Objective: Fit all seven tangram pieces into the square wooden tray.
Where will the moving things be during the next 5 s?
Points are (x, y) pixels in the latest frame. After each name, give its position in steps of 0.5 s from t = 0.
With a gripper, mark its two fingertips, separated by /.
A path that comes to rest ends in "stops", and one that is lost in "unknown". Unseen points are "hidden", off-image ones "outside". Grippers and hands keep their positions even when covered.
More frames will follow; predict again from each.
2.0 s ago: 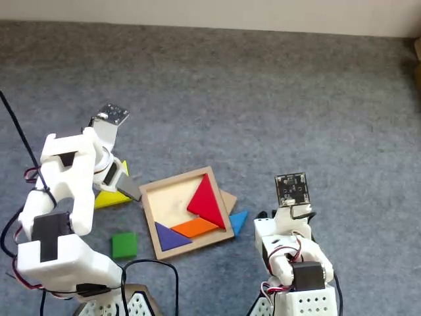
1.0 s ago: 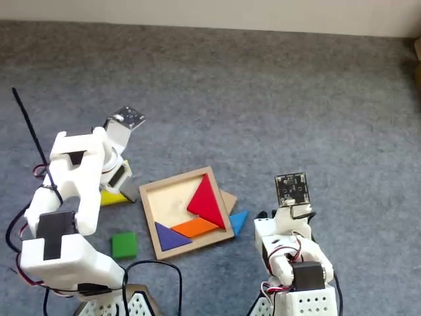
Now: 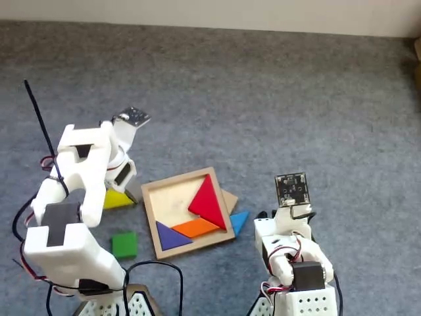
yellow large triangle: (121, 192) (124, 195) (123, 198) (124, 198) (125, 196) (132, 208) (143, 227) (142, 227) (140, 227) (138, 227) (147, 221)
left gripper: (116, 185)/(137, 202) (119, 187)/(134, 200) (116, 191)/(138, 207) (112, 188)/(137, 204) (119, 184)/(133, 196) (132, 190)/(142, 199) (144, 201)/(158, 213) (140, 207)/(158, 222) (136, 215)/(154, 228) (132, 224)/(150, 234) (142, 219)/(154, 226)

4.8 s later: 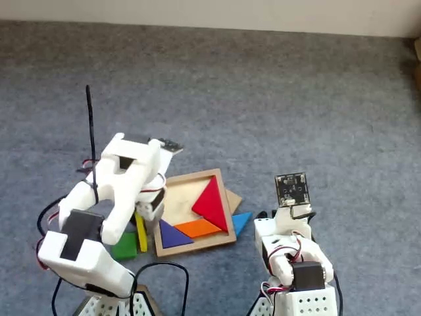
yellow large triangle: (140, 228) (157, 212) (178, 193) (192, 178) (194, 184) (196, 187) (197, 186) (198, 197) (198, 199) (199, 198) (201, 193)
square wooden tray: (191, 212) (195, 211) (198, 210) stops
red large triangle: (211, 205) (216, 206) (219, 207) stops
purple triangle: (172, 236) (173, 233) (174, 230) (174, 230) (174, 230) (174, 230) (174, 230) (174, 230) (174, 230) (174, 230) (175, 226)
tan small triangle: (232, 200) (236, 200) (240, 201) stops
left gripper: (135, 224)/(149, 231) (153, 211)/(163, 219) (173, 194)/(179, 202) (184, 179)/(190, 188) (180, 187)/(187, 199) (179, 189)/(190, 205) (182, 174)/(189, 182) (200, 180)/(205, 186) (194, 195)/(200, 201) (185, 206)/(191, 212) (191, 201)/(198, 208)

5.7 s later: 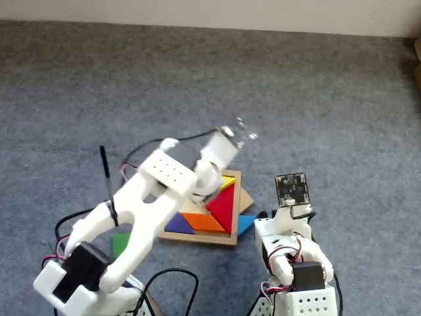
green square: (124, 246) (124, 246) (124, 246) (124, 246) (124, 246) (124, 246) (124, 246) (124, 247) (110, 251) (103, 252) (100, 253)
left gripper: (201, 195)/(207, 201) (197, 196)/(204, 202) (191, 192)/(197, 198) (198, 190)/(205, 197) (196, 186)/(204, 194) (153, 180)/(173, 191) (109, 201)/(144, 216) (109, 225)/(141, 240) (109, 231)/(128, 241) (97, 226)/(111, 235) (82, 219)/(94, 228)

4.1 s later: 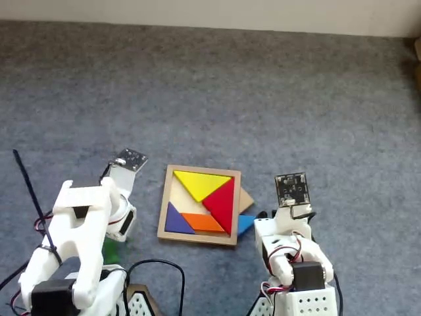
green square: (106, 251) (103, 253) (99, 254) (96, 255) (93, 257) (91, 260) (91, 262) (89, 258) (75, 227) (71, 220) (71, 220)
left gripper: (109, 232)/(124, 240) (94, 225)/(108, 233) (79, 218)/(91, 227) (79, 221)/(91, 230) (87, 230)/(101, 239) (69, 216)/(82, 224) (72, 241)/(88, 254) (77, 257)/(91, 269) (56, 213)/(67, 221) (47, 207)/(73, 217) (51, 214)/(82, 226)

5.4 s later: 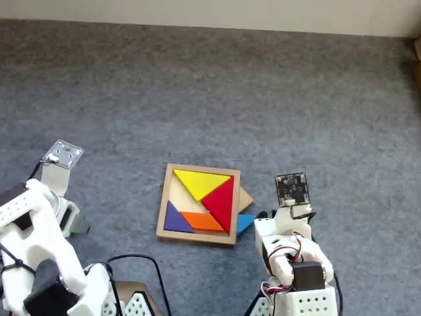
green square: (71, 220) hidden hidden hidden hidden hidden hidden (190, 205) (190, 204) (190, 202) (187, 200)
left gripper: (56, 221)/(88, 232) (60, 221)/(86, 231) (76, 217)/(97, 227) (111, 208)/(130, 219) (146, 199)/(163, 211) (160, 201)/(178, 214) (174, 203)/(192, 216) (174, 201)/(190, 215) (171, 199)/(185, 211) (172, 192)/(184, 201) (182, 197)/(191, 203)

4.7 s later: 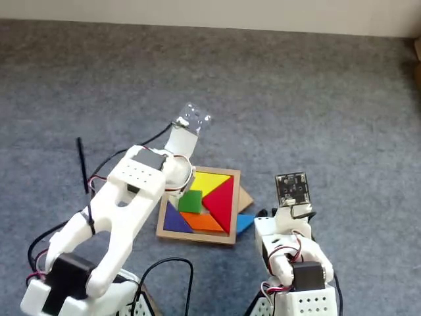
green square: (190, 201) (186, 199) (183, 195) (181, 189) (180, 190) (180, 199) (180, 199) (181, 199) stops
left gripper: (171, 188)/(182, 196) (189, 202)/(196, 208) (187, 195)/(194, 201) (180, 183)/(187, 188) (179, 184)/(187, 189) (189, 205)/(196, 211) (178, 201)/(185, 207) (173, 203)/(180, 209) (167, 206)/(175, 212) (163, 204)/(172, 211) (165, 208)/(173, 215)

